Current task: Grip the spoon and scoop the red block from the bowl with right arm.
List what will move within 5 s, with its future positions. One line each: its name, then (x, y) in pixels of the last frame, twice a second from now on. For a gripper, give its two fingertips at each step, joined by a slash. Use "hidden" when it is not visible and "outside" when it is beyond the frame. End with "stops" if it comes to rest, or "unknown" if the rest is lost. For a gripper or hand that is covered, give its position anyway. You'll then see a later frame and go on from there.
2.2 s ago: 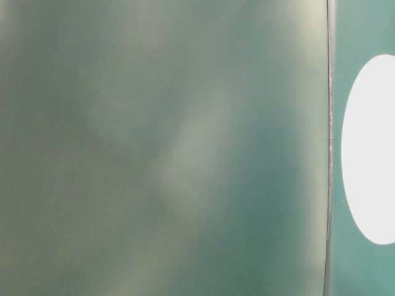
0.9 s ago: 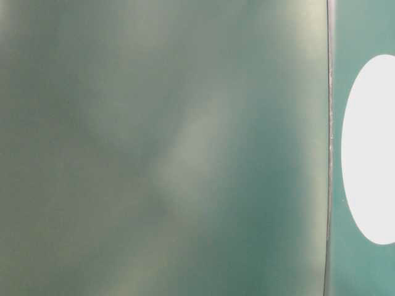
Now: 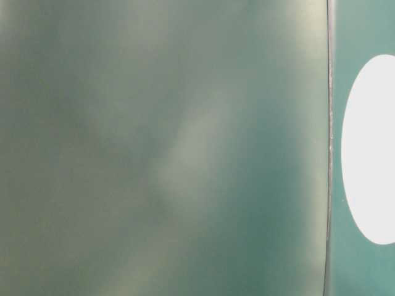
red plastic spoon: hidden hidden hidden (302, 12) (286, 17) (265, 24) (278, 36) (305, 59) (334, 74) (367, 72) (378, 89)
black robot gripper: outside outside outside outside outside outside (237, 1)/(235, 7) (253, 22)/(251, 30) (278, 45)/(276, 52) (313, 51)/(311, 57) (332, 70)/(330, 75)

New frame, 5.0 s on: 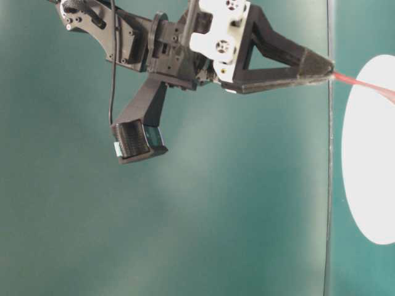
red plastic spoon: (379, 91) (372, 117) (366, 138) (365, 147) (359, 150) (355, 136) (345, 119) (334, 114) (320, 110) (293, 109) (270, 112)
small orange-red block: hidden hidden (393, 202) (392, 205) (383, 206) (375, 191) (359, 170) (344, 167) (327, 165) (296, 164) (270, 167)
black robot gripper: (333, 72)/(331, 76) (328, 94)/(325, 99) (322, 112)/(320, 117) (320, 117)/(319, 121) (316, 115)/(314, 120) (313, 99)/(311, 103) (306, 74)/(303, 80) (299, 65)/(295, 70) (289, 57)/(284, 62) (263, 54)/(257, 59) (240, 54)/(234, 59)

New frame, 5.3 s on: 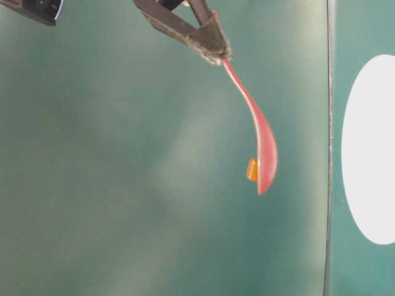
red plastic spoon: (257, 115) (253, 117) (249, 118) (248, 118) (249, 117) (249, 117) (249, 117) (249, 117) (242, 117) (232, 118) (232, 118)
small orange-red block: (257, 170) (253, 172) (250, 173) (248, 173) (250, 171) (250, 171) (250, 171) (250, 171) (243, 172) (233, 173) (233, 173)
black robot gripper: (226, 56)/(221, 62) (222, 58)/(217, 63) (219, 59)/(213, 65) (217, 59)/(212, 65) (218, 59)/(213, 65) (218, 59)/(213, 65) (218, 59)/(213, 65) (218, 59)/(213, 65) (212, 60)/(207, 66) (203, 61)/(197, 67) (203, 61)/(197, 67)

